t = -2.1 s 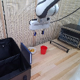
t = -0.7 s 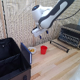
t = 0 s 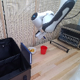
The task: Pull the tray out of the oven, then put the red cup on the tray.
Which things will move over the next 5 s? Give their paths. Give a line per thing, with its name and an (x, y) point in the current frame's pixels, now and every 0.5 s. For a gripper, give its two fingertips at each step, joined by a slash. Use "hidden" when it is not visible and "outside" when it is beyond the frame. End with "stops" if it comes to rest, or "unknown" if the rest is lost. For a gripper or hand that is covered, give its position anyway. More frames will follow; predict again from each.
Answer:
gripper: (50, 33)/(45, 37) (54, 32)/(50, 37) (58, 32)/(54, 38) (60, 32)/(57, 38) (62, 32)/(60, 37) (64, 31)/(61, 36) (67, 33)/(64, 38) (71, 34)/(68, 39) (71, 34)/(70, 37) (71, 37)/(71, 37) (71, 37)/(71, 37)

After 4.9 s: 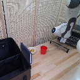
dark metal oven tray: (74, 35) (72, 36) (69, 37) (68, 37) stops
gripper: (71, 37)/(71, 37) (69, 37)/(69, 37) (64, 39)/(64, 39) (64, 39)/(63, 40) (61, 35)/(58, 40) (60, 31)/(57, 37) (61, 30)/(57, 35) (60, 32)/(55, 36) (57, 34)/(51, 37) (53, 36)/(47, 38) (52, 40)/(46, 41)

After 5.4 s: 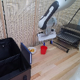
red cup: (44, 50) (44, 50) (44, 50) (44, 47) (43, 42) (43, 37) (46, 34) (51, 31) (55, 28) (61, 27) (65, 31)
gripper: (52, 43)/(45, 45) (51, 48)/(45, 50) (50, 49)/(46, 51) (47, 48)/(46, 49) (46, 45)/(45, 46) (46, 39)/(46, 39) (47, 32)/(47, 32) (52, 28)/(52, 28) (58, 27)/(58, 27) (64, 27)/(64, 27) (69, 31)/(68, 31)

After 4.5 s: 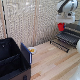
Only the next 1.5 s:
red cup: (61, 27) (65, 31) (66, 34) (66, 35)
gripper: (64, 27)/(64, 27) (69, 31)/(68, 31) (70, 34)/(70, 34) (69, 34)/(68, 33)

